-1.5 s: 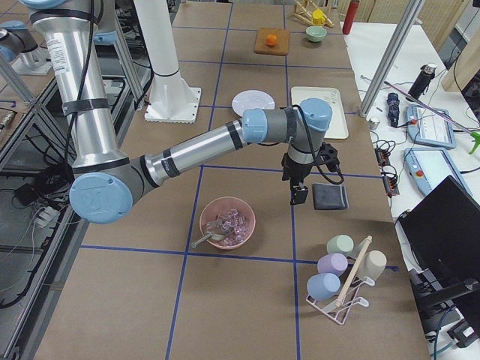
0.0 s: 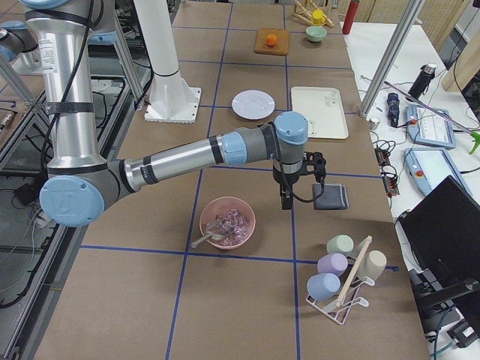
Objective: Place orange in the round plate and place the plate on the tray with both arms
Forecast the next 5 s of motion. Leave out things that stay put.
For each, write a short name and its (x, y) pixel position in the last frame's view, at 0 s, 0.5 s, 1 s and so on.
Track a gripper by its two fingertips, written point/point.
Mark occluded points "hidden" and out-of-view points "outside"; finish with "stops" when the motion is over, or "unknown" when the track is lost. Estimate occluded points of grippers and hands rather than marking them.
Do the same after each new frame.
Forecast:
orange: (271, 40) (271, 40) (271, 40) (271, 40) (271, 40) (271, 40) (271, 40) (271, 40) (269, 51) (267, 67) (264, 83)
robot's left gripper: outside/(277, 4) (276, 14)/(274, 21) (274, 28)/(272, 35) (274, 33)/(272, 40) (273, 36)/(271, 43) (272, 38)/(270, 44) (272, 39)/(270, 45) (273, 40)/(271, 46) (276, 42)/(275, 47) (274, 59)/(275, 64) (267, 80)/(268, 87)
robot's right gripper: (283, 183)/(285, 207) (281, 174)/(283, 198) (280, 170)/(283, 194) (279, 169)/(282, 193) (278, 169)/(282, 192) (278, 168)/(282, 192) (278, 168)/(282, 192) (279, 168)/(282, 191) (279, 167)/(282, 191) (280, 164)/(284, 187) (279, 158)/(283, 181)

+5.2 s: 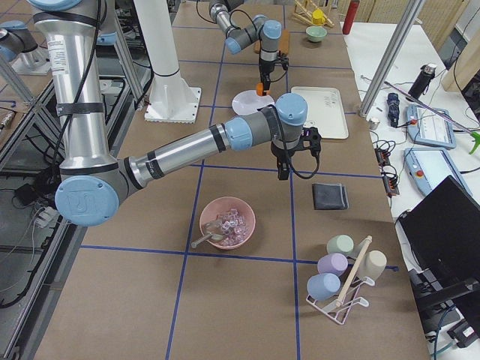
orange: (263, 89) (254, 98) (255, 100) (256, 102) (257, 103) stops
robot's left gripper: (262, 88)/(264, 96) (254, 98)/(255, 106) (255, 99)/(256, 107) (256, 100)/(257, 108) (257, 99)/(259, 108) (261, 89)/(263, 97) (266, 68)/(269, 74) (268, 60)/(270, 66) stops
robot's right gripper: (279, 154)/(281, 177) (276, 149)/(278, 171) (276, 148)/(277, 170) (275, 148)/(277, 170) (273, 142)/(277, 164) (269, 131)/(272, 151) (265, 114)/(264, 133) (258, 105)/(254, 122) (255, 106)/(250, 123) (256, 104)/(250, 120) (255, 104)/(249, 118)

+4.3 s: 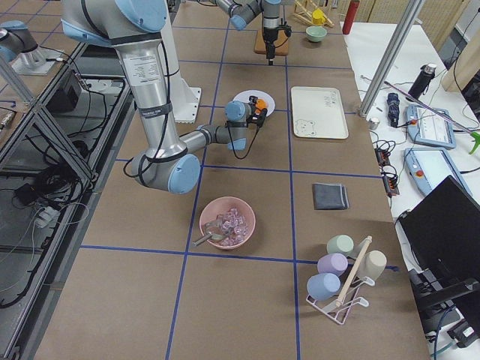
orange: (260, 105) (261, 104) (261, 104) (261, 103) (261, 103) (262, 102) (263, 100) (265, 98) (272, 94) (279, 89) (294, 94)
white round plate: (253, 104) (254, 104) (255, 103) (255, 103) (255, 102) (256, 101) (257, 99) (259, 97) (266, 92) (273, 88) (287, 93)
robot's left gripper: (268, 60)/(270, 66) (269, 60)/(271, 66) (270, 58)/(272, 64) (270, 56)/(272, 62) (270, 55)/(272, 61) (268, 52)/(270, 58) (268, 52)/(270, 57) (268, 52)/(270, 57) (268, 52)/(270, 57) (269, 50)/(271, 56) (273, 46)/(276, 51)
robot's right gripper: (256, 104)/(250, 121) (255, 104)/(249, 119) (255, 105)/(250, 117) (255, 105)/(249, 117) (255, 104)/(249, 117) (255, 104)/(249, 115) (253, 107)/(251, 109) (254, 101)/(253, 104) (258, 99)/(258, 99) (264, 94)/(264, 94) (281, 98)/(281, 98)

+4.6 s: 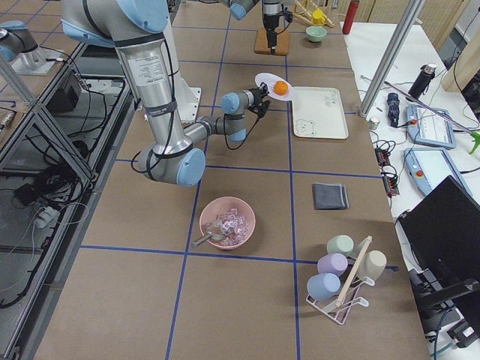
orange: (281, 88) (299, 96) (317, 104) (322, 107) stops
white round plate: (275, 87) (292, 95) (309, 102) (314, 105) stops
robot's left gripper: (270, 49)/(272, 55) (274, 45)/(277, 50) (274, 41)/(278, 47) (274, 41)/(277, 46) (274, 41)/(277, 46) (274, 42)/(277, 47) (274, 42)/(277, 47) (276, 40)/(279, 46) (284, 24)/(282, 32) (290, 3)/(286, 11) outside
robot's right gripper: (268, 93)/(267, 94) (286, 100)/(286, 100) (301, 104)/(301, 104) (305, 105)/(305, 106) (307, 104)/(303, 109) (302, 96)/(292, 110) (286, 98)/(278, 114) (287, 119)/(286, 138) (302, 154)/(308, 173) (308, 189)/(319, 210) (303, 202)/(315, 226)

